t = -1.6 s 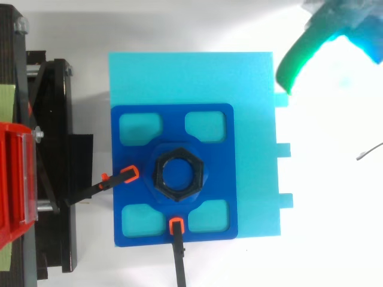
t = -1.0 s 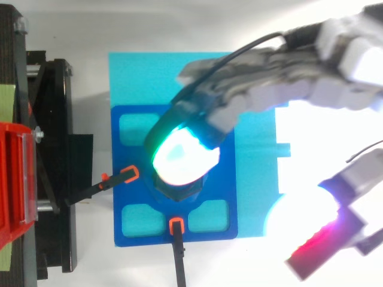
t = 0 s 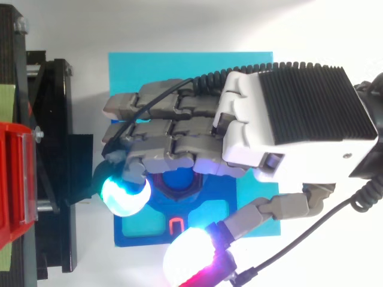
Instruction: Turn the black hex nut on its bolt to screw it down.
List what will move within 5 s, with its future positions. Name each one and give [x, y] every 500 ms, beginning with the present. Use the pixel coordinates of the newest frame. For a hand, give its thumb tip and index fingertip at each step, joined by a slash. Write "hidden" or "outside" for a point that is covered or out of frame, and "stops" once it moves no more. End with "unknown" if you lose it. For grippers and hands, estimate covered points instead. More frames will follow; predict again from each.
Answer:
five-fingered robot hand: [183, 256]/[126, 202] [176, 255]/[130, 205] [169, 255]/[134, 207] [174, 247]/[138, 203] [179, 239]/[142, 198] [182, 235]/[141, 194] [184, 234]/[136, 190] [182, 249]/[131, 205] [177, 286]/[127, 248] [179, 270]/[134, 230] [184, 240]/[140, 202]

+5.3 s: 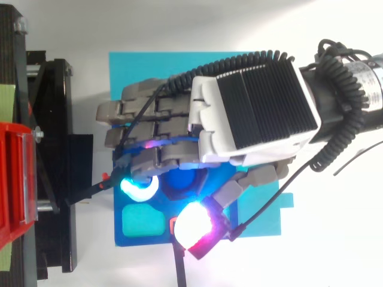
five-fingered robot hand: [188, 224]/[141, 190] [187, 232]/[138, 196] [187, 239]/[134, 203] [185, 250]/[132, 213] [188, 260]/[141, 225] [190, 241]/[144, 207] [195, 214]/[142, 182] [202, 194]/[148, 164] [191, 239]/[136, 206] [192, 231]/[140, 199] [193, 223]/[143, 191]

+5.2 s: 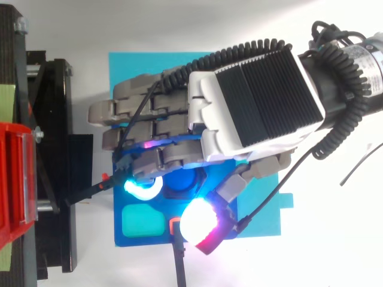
five-fingered robot hand: [194, 220]/[145, 188] [207, 189]/[150, 161] [209, 186]/[157, 156] [201, 223]/[146, 191] [192, 257]/[135, 225] [192, 277]/[127, 247] [194, 269]/[134, 238] [195, 262]/[141, 230] [197, 258]/[146, 226] stops

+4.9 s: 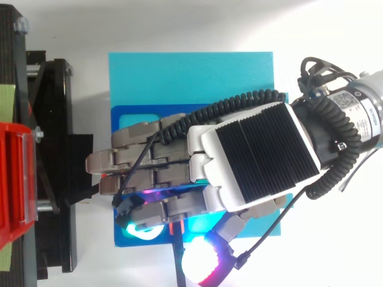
five-fingered robot hand: [196, 260]/[147, 228] [190, 255]/[141, 225] [182, 251]/[134, 223] [182, 255]/[133, 226] [182, 252]/[135, 222] [181, 251]/[134, 221] [180, 252]/[132, 222] [183, 248]/[137, 216] [183, 234]/[138, 204] [183, 221]/[138, 191] [182, 219]/[135, 189]

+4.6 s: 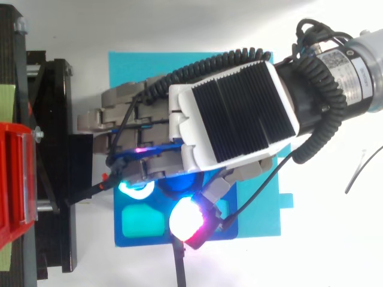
five-fingered robot hand: [183, 218]/[138, 188] [182, 219]/[134, 189] [181, 221]/[130, 190] [177, 262]/[120, 233] [184, 269]/[135, 242] [186, 259]/[138, 231] [189, 252]/[141, 225] [193, 236]/[147, 206] [193, 232]/[144, 203] [195, 223]/[145, 196] [200, 205]/[144, 178]

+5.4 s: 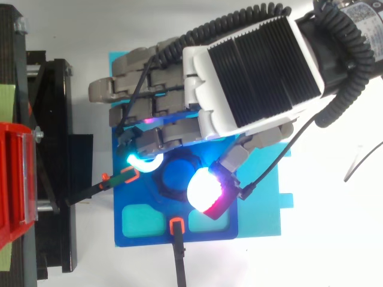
five-fingered robot hand: [200, 189]/[147, 161] [200, 190]/[144, 161] [189, 228]/[126, 197] [181, 246]/[124, 216] [187, 249]/[132, 220] [198, 239]/[146, 212] [199, 228]/[146, 201] [200, 224]/[143, 196] [200, 219]/[140, 191] [228, 215]/[157, 187] [271, 214]/[184, 185]

